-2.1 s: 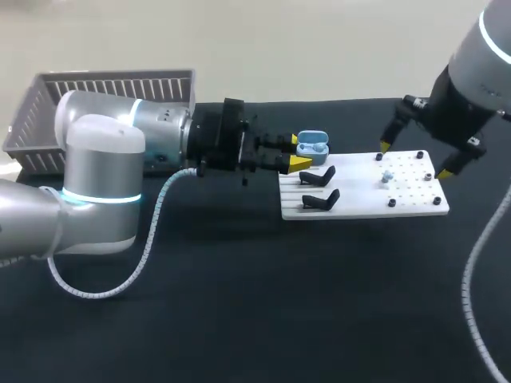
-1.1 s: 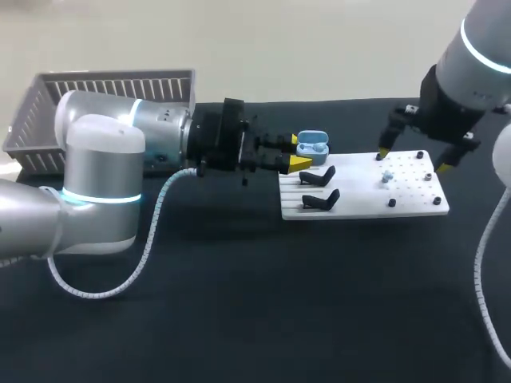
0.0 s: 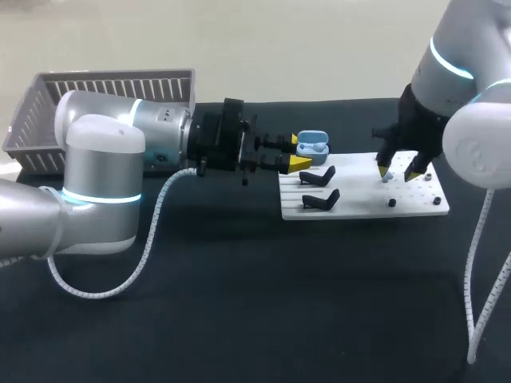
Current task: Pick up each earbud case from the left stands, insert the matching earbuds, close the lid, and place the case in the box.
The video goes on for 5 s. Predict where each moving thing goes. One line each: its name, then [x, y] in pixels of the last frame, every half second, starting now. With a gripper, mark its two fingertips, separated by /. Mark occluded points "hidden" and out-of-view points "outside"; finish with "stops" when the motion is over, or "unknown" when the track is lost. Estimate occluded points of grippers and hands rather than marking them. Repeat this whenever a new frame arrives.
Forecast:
light blue earbud: [387, 176] [387, 176] [387, 176] [389, 176] [392, 171] [397, 165] [401, 158] [402, 153] [378, 137] [348, 124] [317, 137]
robot's right gripper: [385, 175]/[406, 179] [383, 176]/[401, 180] [384, 177]/[399, 181] [384, 179]/[397, 181] [385, 179]/[394, 181] [391, 170]/[400, 171] [397, 158]/[407, 158] [396, 155]/[407, 155] [379, 137]/[389, 135] [335, 127]/[345, 123] [308, 140]/[316, 135]

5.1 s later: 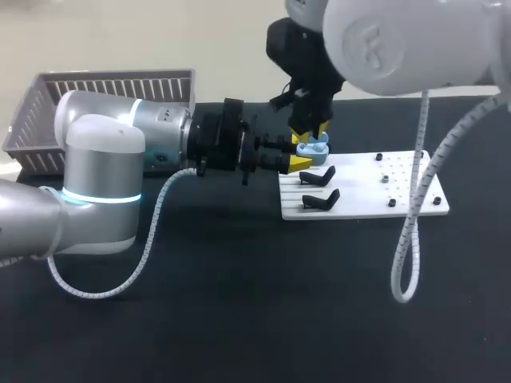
robot's right gripper: [304, 141]/[313, 136] [304, 144]/[312, 139] [306, 145]/[315, 140] [305, 147]/[314, 142] [305, 147]/[314, 142] [305, 148]/[314, 144] [293, 139]/[324, 126] [314, 111]/[369, 103] [321, 120]/[374, 114] [321, 130]/[373, 123] [318, 133]/[370, 125]

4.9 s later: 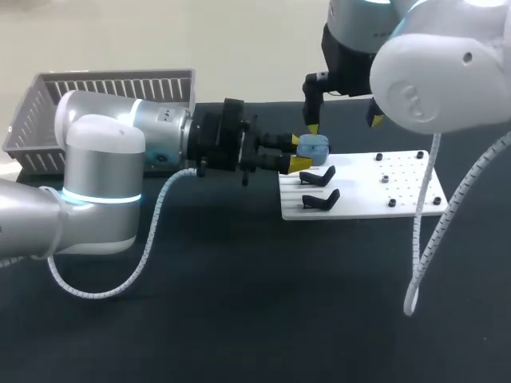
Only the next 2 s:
light blue earbud case: [312, 150] [312, 152] [306, 146] [255, 105] [161, 96]
robot's left gripper: [311, 150]/[311, 163] [311, 150]/[311, 163] [304, 144]/[304, 157] [251, 103]/[254, 117] [153, 97]/[160, 109]
robot's right gripper: [318, 130]/[370, 123] [322, 112]/[376, 106] [348, 112]/[402, 104] [355, 117]/[409, 108] [355, 117]/[409, 109]

